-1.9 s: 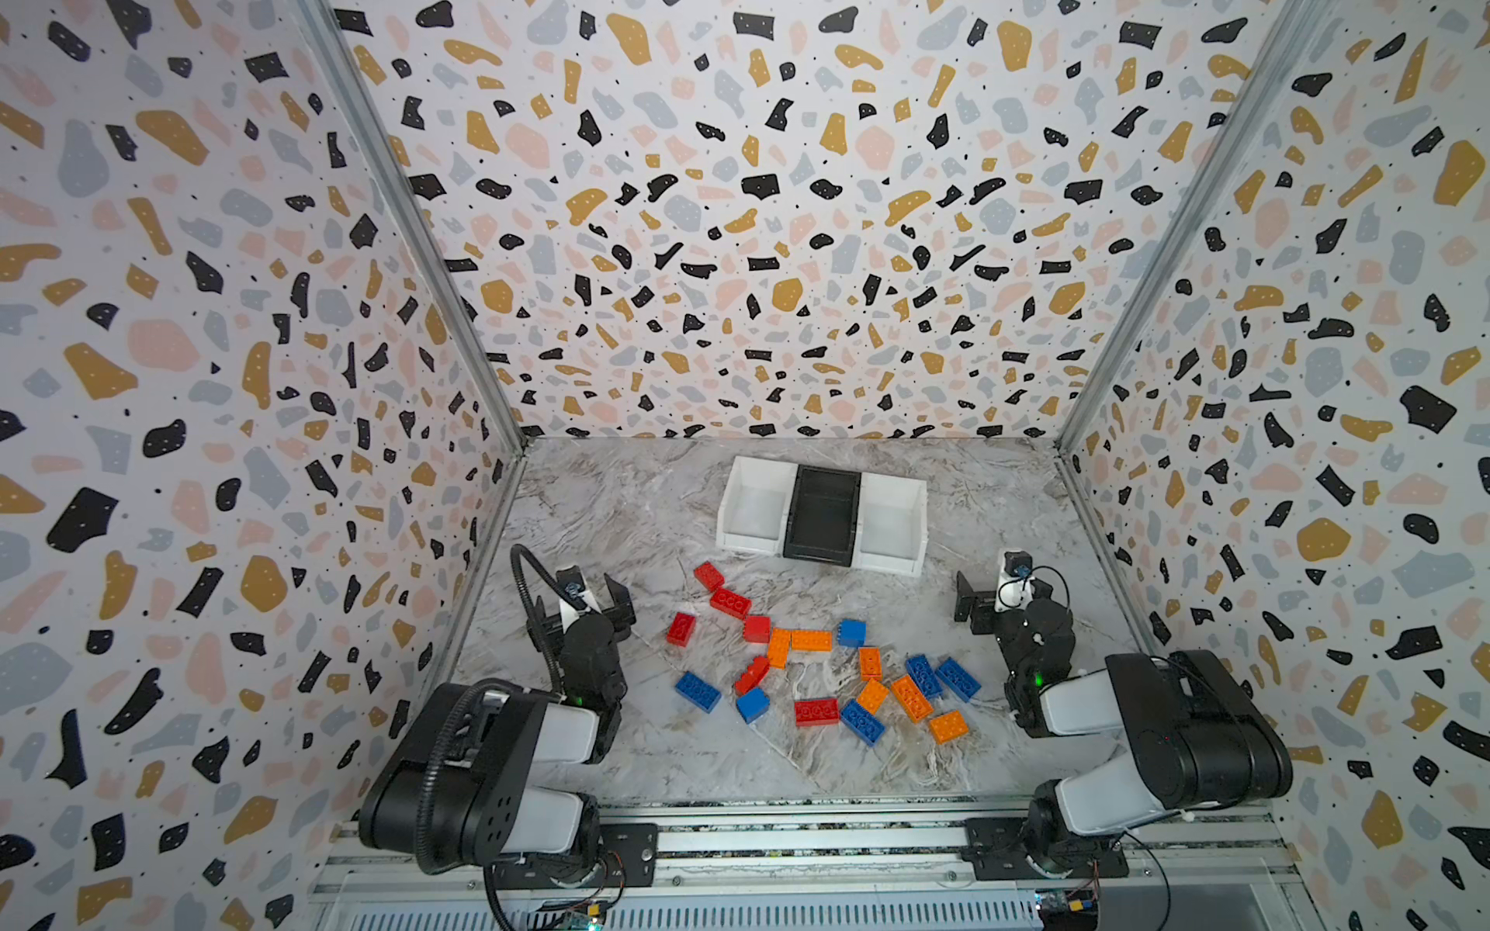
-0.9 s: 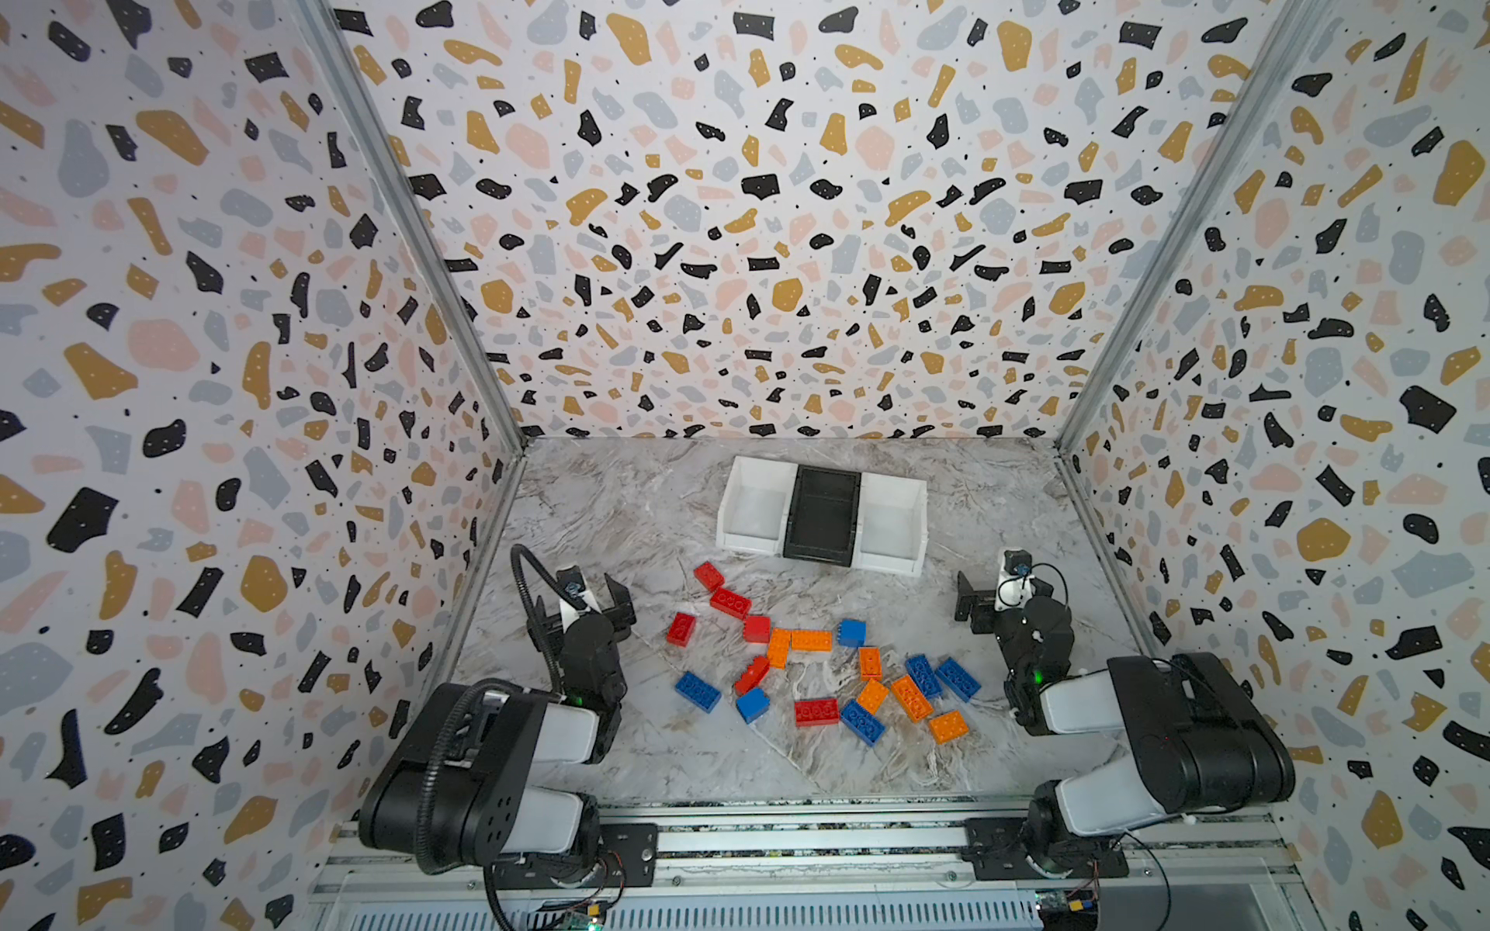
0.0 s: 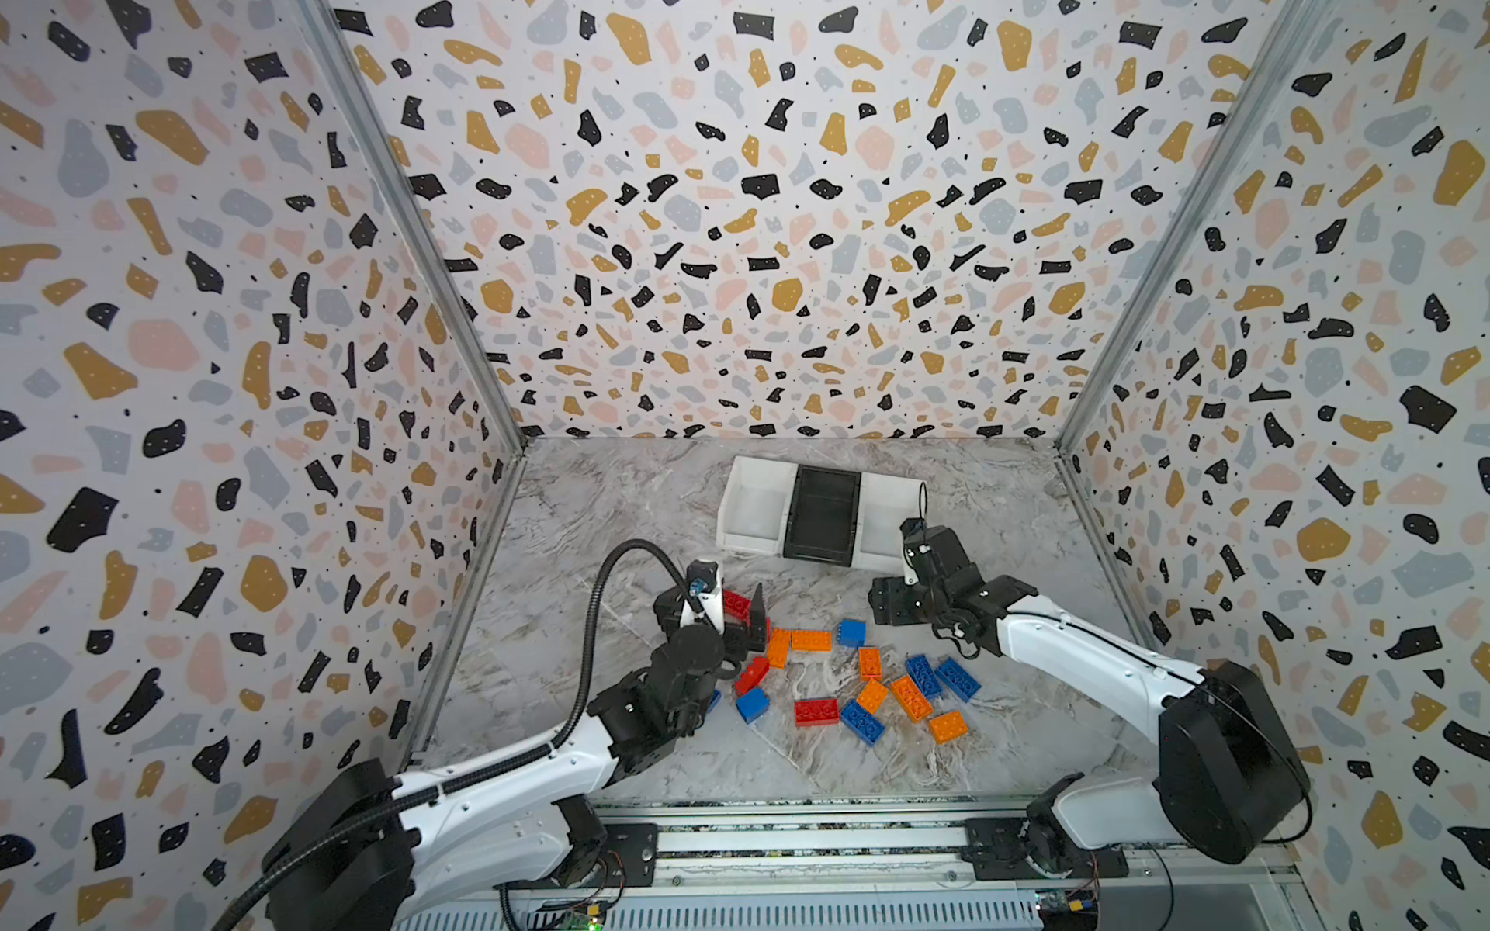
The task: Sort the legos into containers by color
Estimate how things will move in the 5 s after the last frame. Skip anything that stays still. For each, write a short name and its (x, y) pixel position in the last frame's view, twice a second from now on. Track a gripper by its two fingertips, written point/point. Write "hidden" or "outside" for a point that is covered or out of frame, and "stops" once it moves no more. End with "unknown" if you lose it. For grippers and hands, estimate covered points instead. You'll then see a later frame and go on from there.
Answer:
small blue brick: (850, 631) hidden hidden hidden hidden hidden (893, 527) stops
robot's left gripper: (691, 579)/(758, 588) (671, 603)/(740, 610) (668, 604)/(737, 611) (686, 589)/(755, 598) (718, 568)/(786, 578) (717, 549)/(784, 555) (748, 535)/(813, 548) (792, 560)/(856, 586) (785, 603)/(850, 632) (757, 602)/(825, 623) (746, 603)/(815, 619)
robot's right gripper: (872, 593)/(914, 592) (831, 622)/(868, 624) (838, 627)/(861, 629) (826, 553)/(849, 555) (820, 508)/(841, 510) (887, 487)/(908, 491) (884, 498)/(917, 505) (901, 608)/(932, 612) (900, 648)/(930, 651) stops

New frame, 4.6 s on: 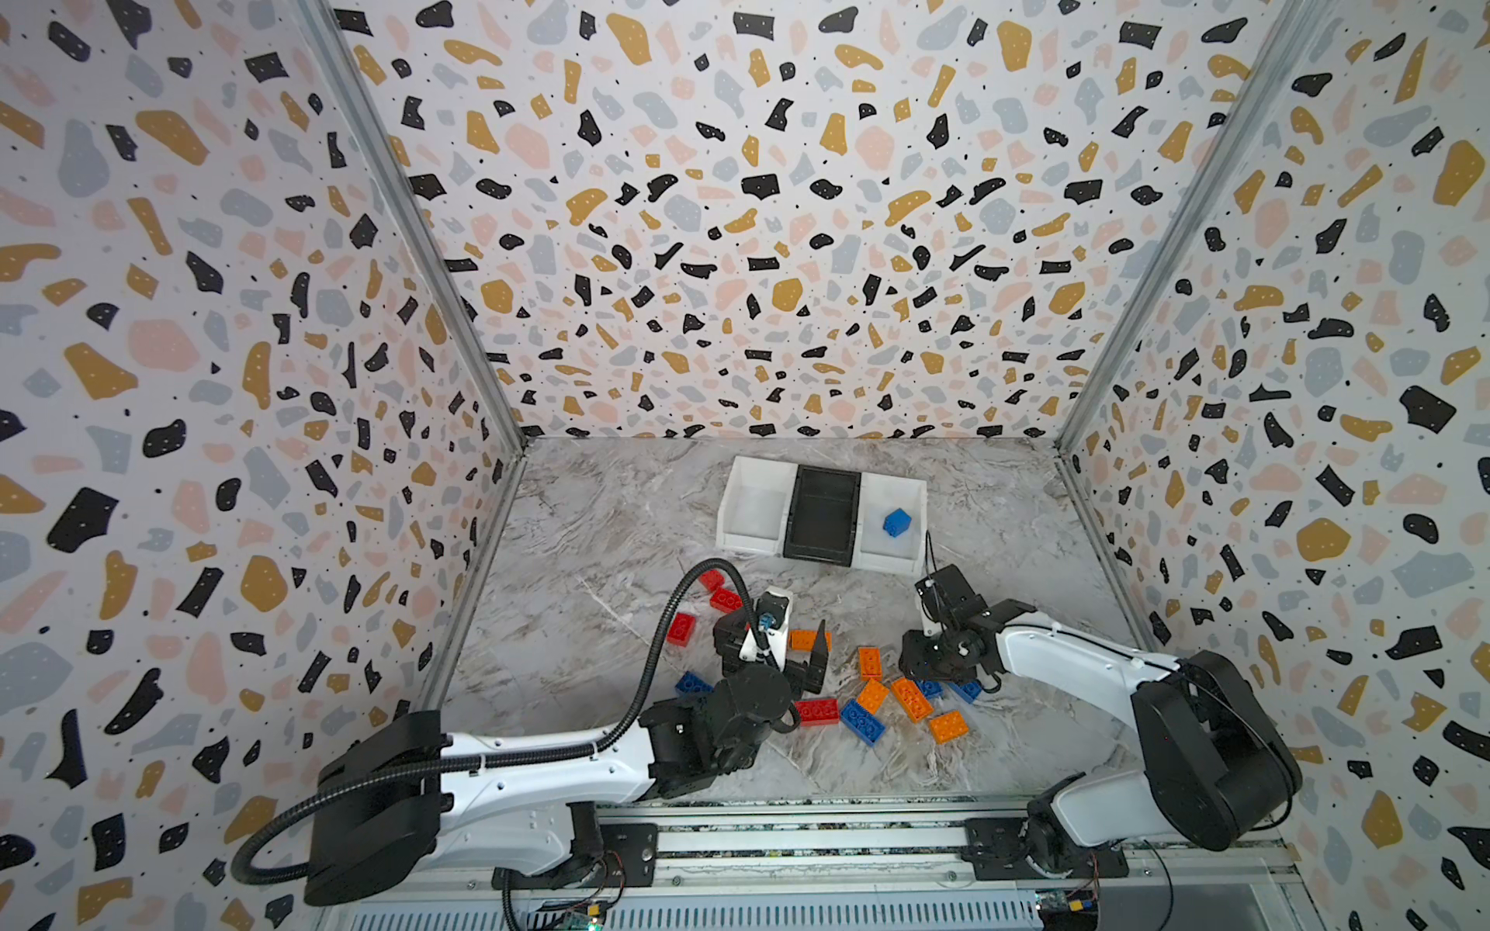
long blue brick: (924, 677) (915, 663) (917, 538) (899, 526) (881, 515) stops
long blue brick: (959, 680) (961, 680) (961, 680) (961, 680) (961, 680) (961, 680) (958, 682) (954, 684) (950, 687) (920, 573) (900, 531)
robot's left gripper: (755, 603)/(822, 623) (744, 603)/(812, 619) (725, 587)/(794, 596) (722, 562)/(789, 567) (757, 554)/(822, 567) (811, 581)/(875, 606) (799, 584)/(866, 605) (786, 590)/(853, 610) (777, 595)/(844, 613) (778, 585)/(846, 603) (770, 574)/(838, 591)
robot's right gripper: (900, 662)/(926, 664) (902, 640)/(920, 642) (910, 516)/(927, 519) (891, 473)/(913, 476) (913, 518)/(943, 522) (931, 657)/(967, 664) (926, 659)/(962, 666) (926, 668)/(955, 673) (940, 663)/(953, 666) (916, 549)/(929, 550) (896, 496)/(907, 498)

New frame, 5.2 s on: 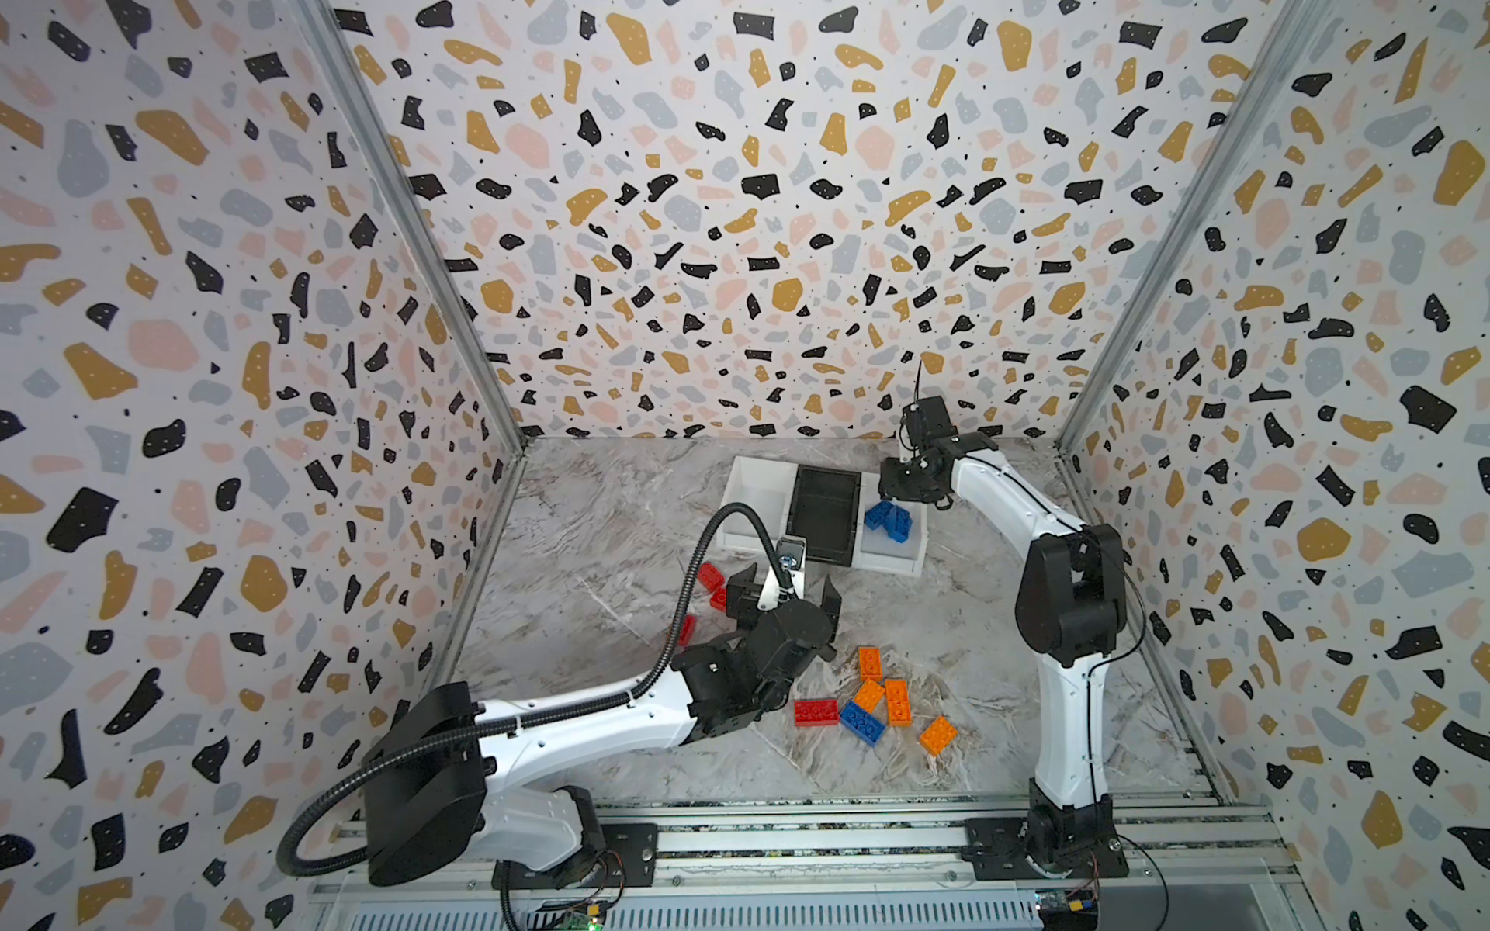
long blue brick: (861, 722) (861, 722) (861, 722) (861, 722) (861, 722) (869, 644) (879, 562) (890, 520) stops
robot's left gripper: (758, 567)/(826, 580) (741, 579)/(809, 586) (701, 618)/(766, 618) (689, 630)/(754, 627) (683, 632)/(749, 629) (685, 636)/(751, 634) (758, 584)/(828, 595) (758, 558)/(826, 569) (716, 628)/(781, 638) (706, 675)/(768, 676) (710, 696)/(768, 686)
robot's right gripper: (882, 483)/(908, 485) (867, 543)/(895, 541) (852, 688)/(878, 677) (853, 727)/(880, 715) (850, 730)/(876, 719) (851, 707)/(867, 700) (874, 556)/(891, 555) (882, 507)/(905, 509) (864, 481)/(911, 482) (878, 521)/(928, 519) (888, 538)/(938, 537)

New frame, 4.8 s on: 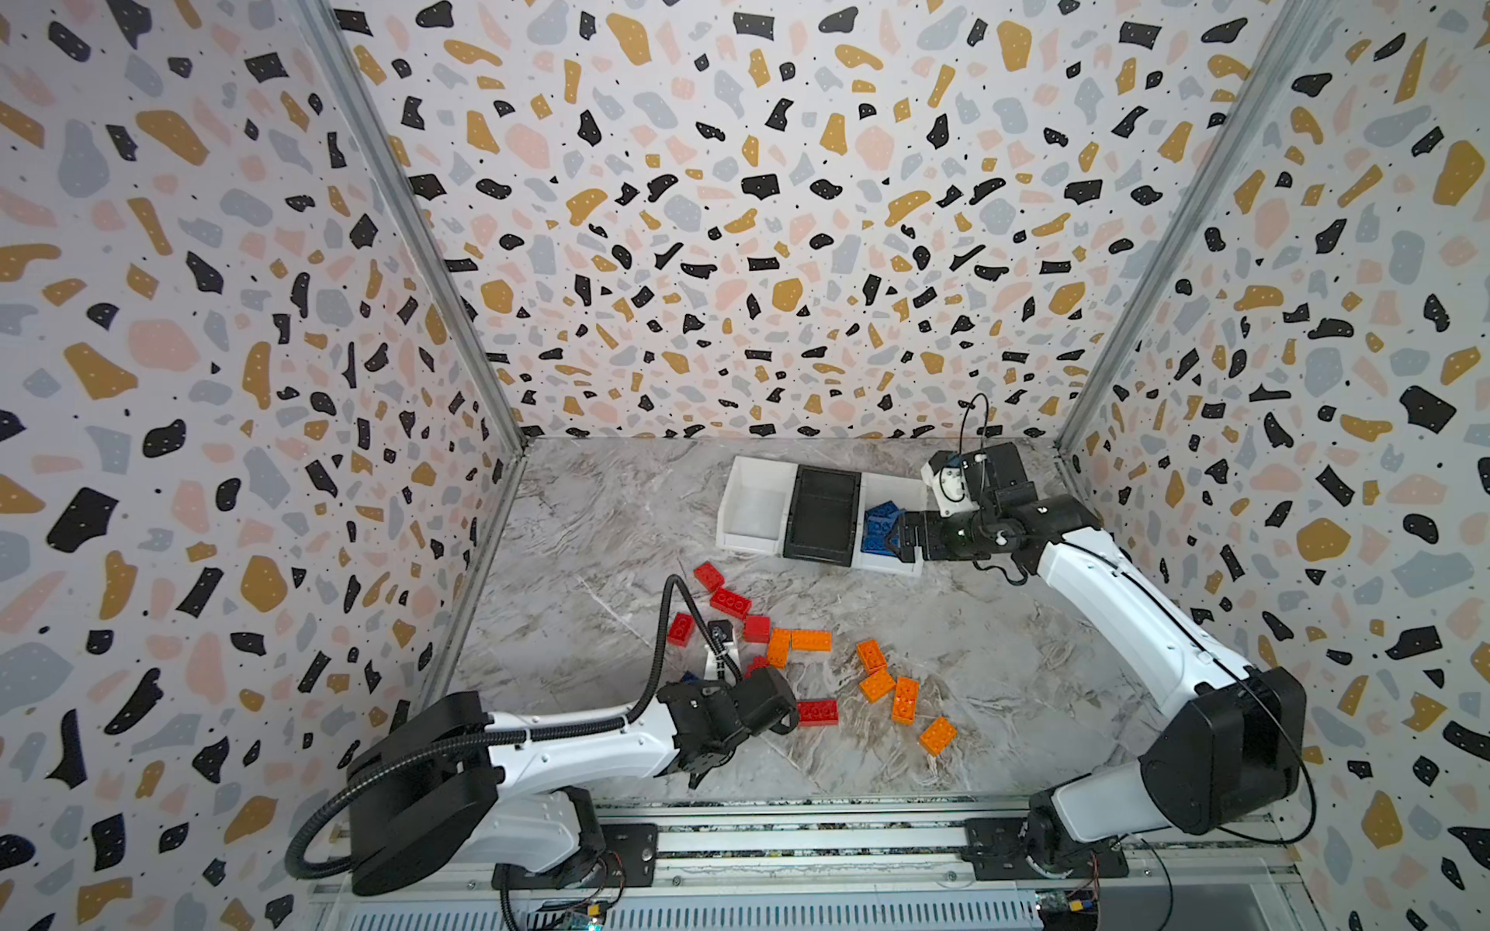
robot's left gripper: (707, 692)/(766, 686) (723, 696)/(783, 684) (718, 720)/(774, 700) (725, 723)/(770, 707) (729, 713)/(768, 701) (733, 703)/(764, 695) (752, 673)/(784, 668) (845, 574)/(877, 575) (856, 528)/(884, 527) (882, 512)/(920, 508) (822, 508)/(862, 500)
robot's right gripper: (886, 538)/(936, 538) (894, 544)/(945, 541) (901, 552)/(952, 548) (905, 560)/(956, 555) (907, 561)/(957, 557) (901, 565)/(951, 561) (903, 565)/(953, 562) (951, 559)/(1006, 564) (964, 543)/(1020, 557) (962, 531)/(1017, 547) (952, 523)/(1007, 537)

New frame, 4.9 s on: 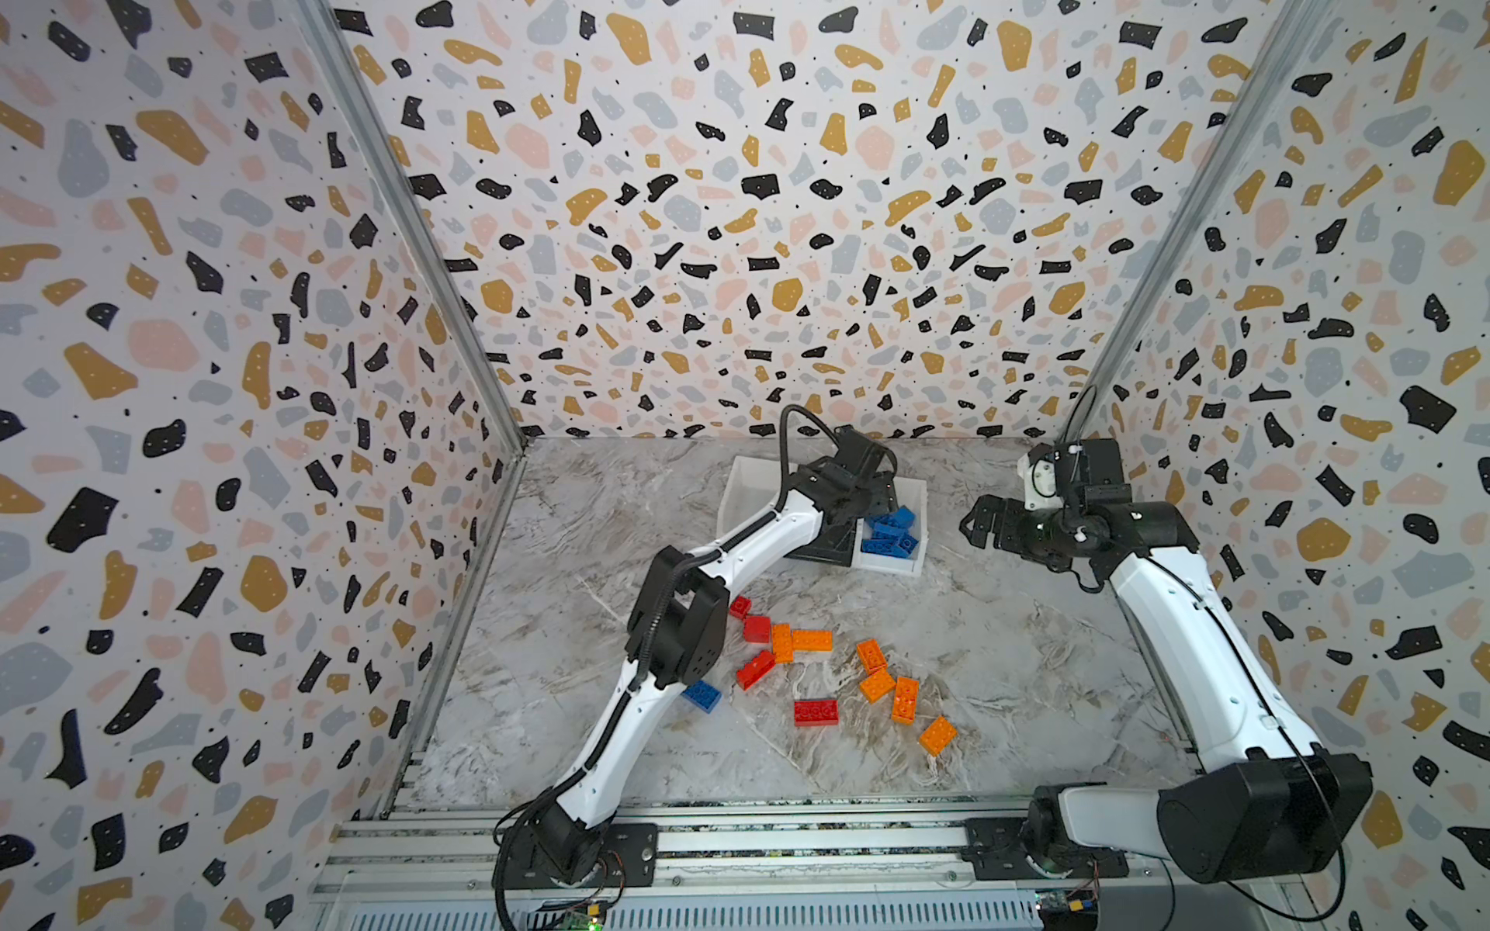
long blue brick: (699, 691) (699, 691) (699, 691) (699, 691) hidden (806, 575) hidden hidden (889, 528) stops
robot's left gripper: (855, 502)/(896, 495) (704, 603)/(744, 586) (661, 694)/(698, 667) (676, 697)/(714, 673) (690, 687)/(709, 677) (786, 551)/(807, 547) (884, 512)/(903, 511) (894, 500)/(917, 498) (866, 484)/(907, 478) (697, 558)/(738, 537) (687, 581)/(724, 561)
robot's right gripper: (962, 522)/(1018, 538) (898, 537)/(952, 539) (878, 549)/(932, 546) (896, 572)/(952, 572) (895, 568)/(950, 569) (928, 559)/(984, 567) (949, 550)/(1004, 566) (943, 540)/(998, 556) (933, 536)/(986, 552) (880, 521)/(930, 530) (849, 513)/(897, 519)

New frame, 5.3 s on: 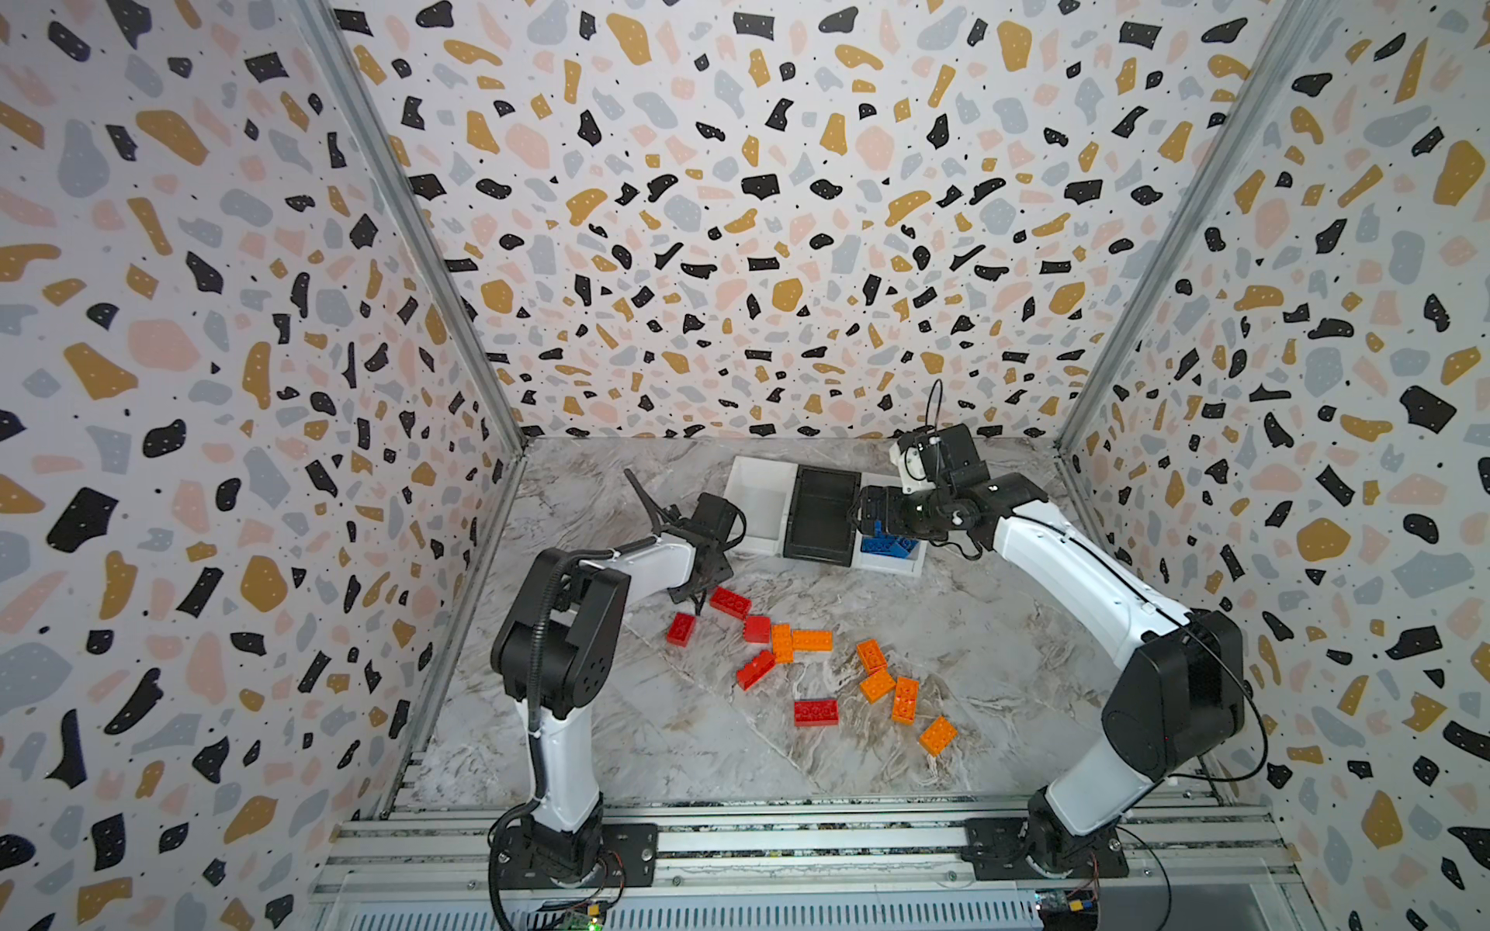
robot's left gripper: (681, 586)/(713, 570) (686, 578)/(706, 570) (675, 596)/(703, 584) (679, 597)/(697, 590) (724, 490)/(742, 484) (813, 491)/(830, 487) (818, 495)/(852, 487) (752, 521)/(786, 501) (717, 595)/(748, 569) (713, 613)/(746, 589) (719, 601)/(734, 592)
robot's right gripper: (850, 513)/(899, 519) (852, 511)/(901, 518) (852, 512)/(901, 519) (855, 519)/(904, 526) (863, 524)/(914, 533) (875, 517)/(927, 527) (902, 511)/(955, 524) (903, 538)/(954, 550) (893, 550)/(941, 557) (906, 551)/(956, 558) (908, 550)/(958, 559)

